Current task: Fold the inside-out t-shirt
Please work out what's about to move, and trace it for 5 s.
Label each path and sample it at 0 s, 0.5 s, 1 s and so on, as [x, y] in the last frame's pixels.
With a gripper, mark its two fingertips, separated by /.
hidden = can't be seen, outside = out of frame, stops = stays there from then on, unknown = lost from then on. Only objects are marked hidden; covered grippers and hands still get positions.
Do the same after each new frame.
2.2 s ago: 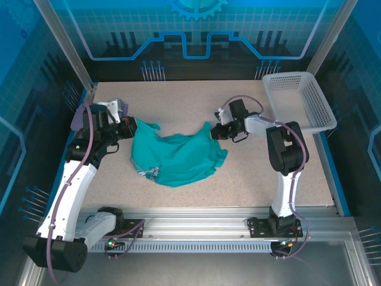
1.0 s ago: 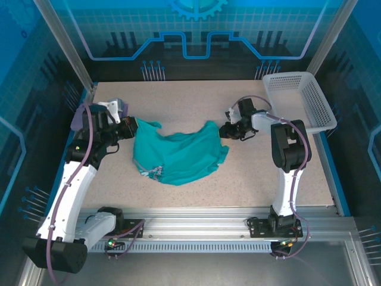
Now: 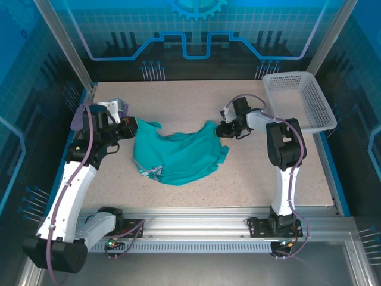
teal t-shirt: [177, 154] [180, 153] [180, 115] [187, 135] [167, 80] [177, 122] [186, 143] [185, 146] stops
robot's left gripper: [135, 121]/[135, 121] [135, 121]/[135, 121] [90, 87]/[90, 87] [115, 68]/[116, 67] [84, 59]/[84, 59] [58, 60]/[59, 60] [133, 67]/[135, 66] [141, 99]/[150, 93] [212, 167]/[220, 176] [233, 175]/[237, 185] [238, 171]/[238, 172]
robot's right gripper: [216, 136]/[217, 136] [223, 121]/[224, 121] [258, 96]/[258, 96] [255, 82]/[255, 82] [273, 75]/[273, 75] [301, 87]/[301, 86] [253, 79]/[255, 79] [242, 109]/[248, 109] [244, 174]/[252, 175] [248, 170]/[248, 170] [239, 154]/[240, 154]

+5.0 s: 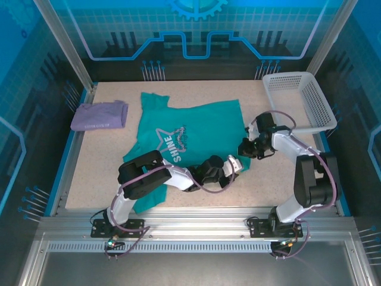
robot's left gripper: [238, 172]/[238, 172] [232, 167]/[233, 168] [232, 169]/[232, 169] [228, 166]/[228, 166] stops
robot's right gripper: [239, 154]/[240, 154] [242, 161]/[249, 162] [238, 164]/[245, 165] [243, 152]/[248, 152] [232, 164]/[242, 163] [237, 154]/[242, 154] [239, 154]/[243, 154] [232, 159]/[237, 159] [240, 160]/[240, 160] [238, 166]/[241, 167] [239, 164]/[242, 165]

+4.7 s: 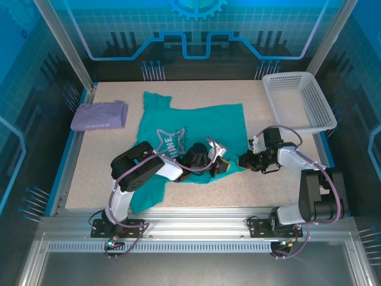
teal t-shirt: [184, 148] [184, 148] [184, 147] [185, 146] [186, 144] [186, 143] [191, 136] [192, 134] [192, 134] [189, 128] [186, 122]
robot's left gripper: [229, 165]/[229, 165] [229, 165]/[230, 165] [229, 165]/[229, 166] [193, 156]/[200, 157] [147, 166]/[157, 162] [146, 166]/[157, 161] [161, 138]/[173, 134] [127, 163]/[138, 156] [127, 169]/[134, 165] [128, 168]/[129, 168] [130, 150]/[130, 150]
robot's right gripper: [238, 165]/[241, 166] [240, 164]/[242, 165] [242, 163]/[243, 163] [252, 153]/[253, 153] [252, 152]/[252, 152] [251, 150]/[252, 150] [253, 149]/[253, 149] [253, 148]/[253, 148] [252, 148]/[252, 148] [252, 148]/[252, 148] [254, 144]/[254, 144]

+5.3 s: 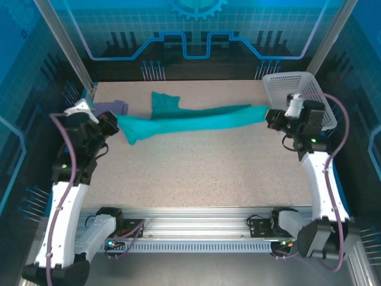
teal t-shirt: [184, 118] [192, 114] [200, 111] [191, 109] [180, 112] [184, 121] [188, 129] [189, 131] stops
robot's left gripper: [111, 114]/[111, 114] [64, 75]/[64, 74] [117, 61]/[118, 61] [90, 55]/[90, 54] [44, 61]/[44, 61] [127, 66]/[127, 66] [142, 90]/[151, 85] [137, 146]/[145, 140] [145, 161]/[149, 157] [142, 162]/[148, 158] [144, 164]/[146, 163]
robot's right gripper: [267, 113]/[268, 113] [301, 94]/[301, 94] [277, 80]/[277, 80] [288, 75]/[289, 75] [317, 87]/[318, 86] [266, 79]/[266, 79] [242, 97]/[249, 98] [220, 134]/[227, 134] [232, 142]/[236, 143] [235, 143]/[238, 144] [236, 144]/[239, 145]

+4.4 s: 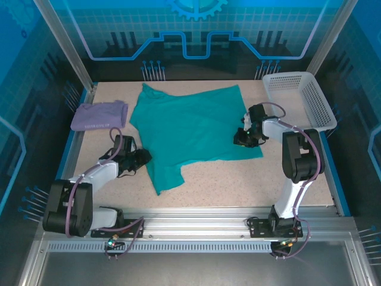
robot's left gripper: [143, 162]/[149, 157] [144, 165]/[147, 162] [143, 160]/[144, 160] [139, 168]/[140, 167] [136, 165]/[141, 161] [146, 147]/[150, 144] [156, 139]/[156, 139] [155, 140]/[161, 138] [142, 149]/[147, 147] [148, 150]/[148, 150] [135, 156]/[135, 156]
robot's right gripper: [235, 143]/[238, 144] [235, 144]/[238, 145] [245, 147]/[246, 147] [248, 149]/[248, 149] [248, 148]/[249, 149] [247, 147]/[249, 148] [247, 147]/[248, 148] [247, 147]/[248, 148] [246, 148]/[247, 148] [248, 149]/[249, 150] [249, 150]/[250, 150]

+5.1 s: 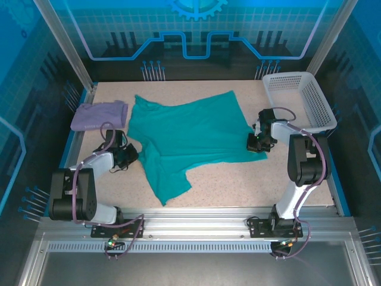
teal t-shirt: [189, 138] [190, 139] [191, 139] [191, 139] [192, 136] [196, 126] [195, 125] [204, 129] [200, 132] [197, 136] [196, 137]
robot's left gripper: [134, 157]/[135, 156] [133, 159]/[139, 154] [153, 196]/[162, 192] [157, 204]/[159, 204] [160, 194]/[161, 194] [132, 134]/[132, 134] [69, 60]/[69, 60] [131, 66]/[132, 66] [142, 110]/[151, 106] [157, 151]/[168, 147] [147, 178]/[160, 175]
robot's right gripper: [249, 150]/[250, 150] [249, 150]/[251, 150] [248, 150]/[255, 152] [255, 150]/[263, 152] [264, 155]/[266, 156] [277, 120]/[278, 120] [322, 90]/[322, 91] [270, 80]/[271, 81] [244, 111]/[251, 111] [263, 158]/[272, 160] [260, 161]/[268, 164]

